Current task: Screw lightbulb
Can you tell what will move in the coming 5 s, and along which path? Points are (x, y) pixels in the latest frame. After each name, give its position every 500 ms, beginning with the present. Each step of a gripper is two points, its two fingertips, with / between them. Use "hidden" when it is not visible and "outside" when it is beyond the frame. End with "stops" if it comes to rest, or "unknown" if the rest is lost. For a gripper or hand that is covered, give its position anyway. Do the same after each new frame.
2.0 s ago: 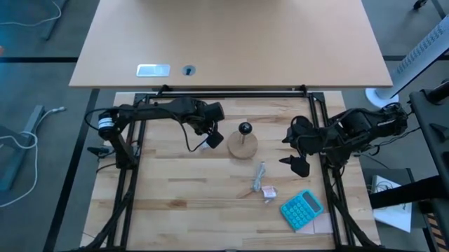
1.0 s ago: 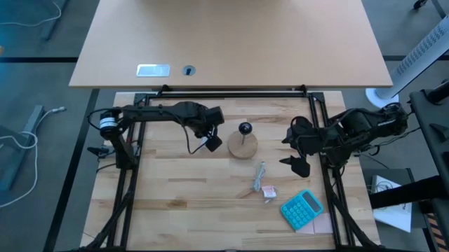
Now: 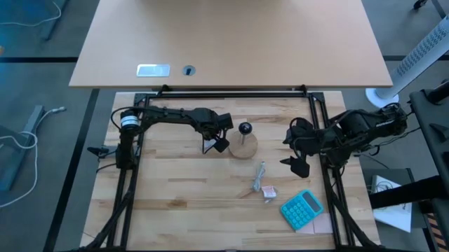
robot's left gripper: (207, 134)/(218, 144) (207, 133)/(217, 143) (207, 133)/(217, 144) (205, 135)/(215, 146) (206, 134)/(215, 145) (205, 135)/(213, 144) (206, 136)/(213, 144) (210, 130)/(217, 138) (212, 114)/(221, 122) (218, 109)/(228, 117) (224, 108)/(234, 117)
robot's right gripper: (280, 162)/(282, 144) (280, 162)/(282, 144) (280, 162)/(283, 144) (280, 162)/(283, 144) (280, 162)/(283, 144) (280, 161)/(283, 144) (280, 161)/(283, 144) (281, 161)/(282, 142) (288, 142)/(291, 124) stops

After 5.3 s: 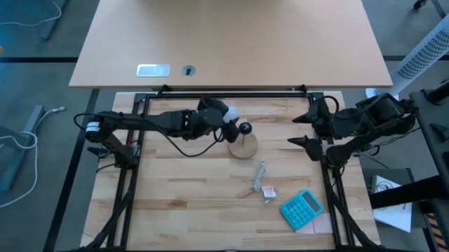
white light bulb: (229, 115) (237, 117) (244, 118) (251, 120) (250, 118) (247, 117) stops
robot's left gripper: (228, 107)/(238, 117) (238, 105)/(248, 115) (239, 108)/(249, 118) (252, 112)/(262, 122) (249, 108)/(258, 118) (246, 110)/(255, 120) (245, 112)/(254, 122) (245, 114)/(254, 124) stops
robot's right gripper: (287, 140)/(291, 122) (288, 139)/(291, 121) (278, 140)/(281, 119) (269, 130)/(272, 110) (267, 128)/(271, 109) (265, 129)/(270, 110) (259, 129)/(264, 110) (246, 123)/(254, 107) (245, 123)/(252, 108) (241, 121)/(249, 106) (240, 122)/(250, 111)

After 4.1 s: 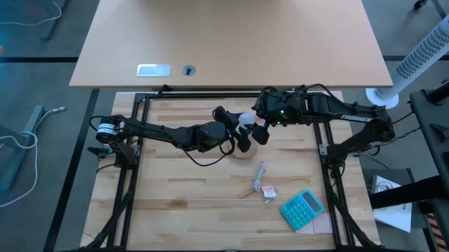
robot's left gripper: (246, 116)/(255, 126) (246, 116)/(254, 127) (246, 116)/(254, 127) (246, 116)/(254, 127) (246, 116)/(254, 127) (246, 116)/(254, 127) (244, 117)/(253, 129) (241, 118)/(250, 132) (235, 132)/(243, 145) (236, 134)/(245, 145) (240, 125)/(249, 136)

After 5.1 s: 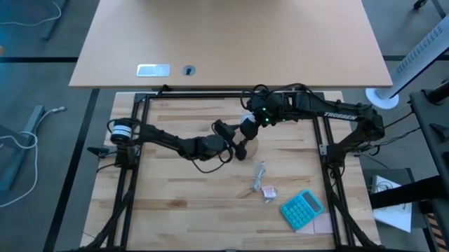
robot's left gripper: (242, 125)/(251, 136) (249, 123)/(258, 134) (252, 126)/(259, 136) (252, 126)/(255, 139) (251, 130)/(248, 143) (250, 129)/(244, 141) (252, 128)/(246, 139) stops
robot's right gripper: (241, 125)/(249, 117) (241, 125)/(250, 118) (241, 125)/(250, 118) (241, 126)/(250, 119) (242, 130)/(250, 122) (243, 131)/(251, 123) (243, 130)/(250, 123) (245, 131)/(253, 123) (246, 131)/(255, 121) (254, 122)/(260, 106) (241, 119)/(245, 102)

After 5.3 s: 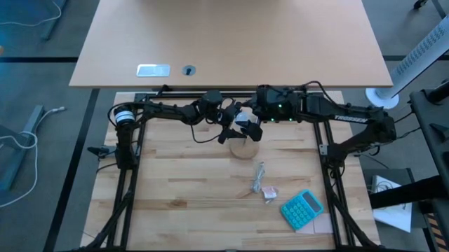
robot's right gripper: (236, 121)/(241, 104) (236, 122)/(241, 106) (237, 124)/(242, 109) (238, 126)/(243, 111) (238, 125)/(242, 112) (240, 123)/(244, 111) (241, 118)/(245, 107) (244, 121)/(248, 110) stops

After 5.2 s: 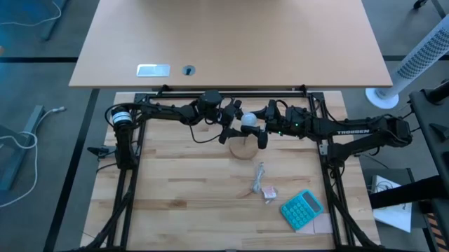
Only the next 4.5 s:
white light bulb: (248, 120) (250, 118) (251, 116) (253, 113) (255, 108) (257, 104) (258, 104) (257, 105) stops
lamp socket with round wooden base: (244, 142) (245, 140) (246, 138) (246, 137) (248, 130) (250, 126) (249, 125) (247, 127) stops
bundled white power cord with tag: (264, 184) (264, 182) (265, 180) (266, 178) (271, 170) (277, 161) (280, 154) stops
robot's left gripper: (253, 125)/(248, 136) (253, 124)/(250, 134) (254, 119)/(252, 129) (255, 116)/(254, 126) (256, 109)/(257, 120) (256, 103)/(260, 114) (253, 101)/(260, 110) (254, 99)/(261, 110) (254, 99)/(261, 111) (254, 100)/(261, 114)
robot's right gripper: (243, 124)/(247, 113) (243, 124)/(247, 113) (244, 120)/(249, 110) (245, 117)/(251, 107) (246, 113)/(253, 104) (248, 109)/(255, 100) stops

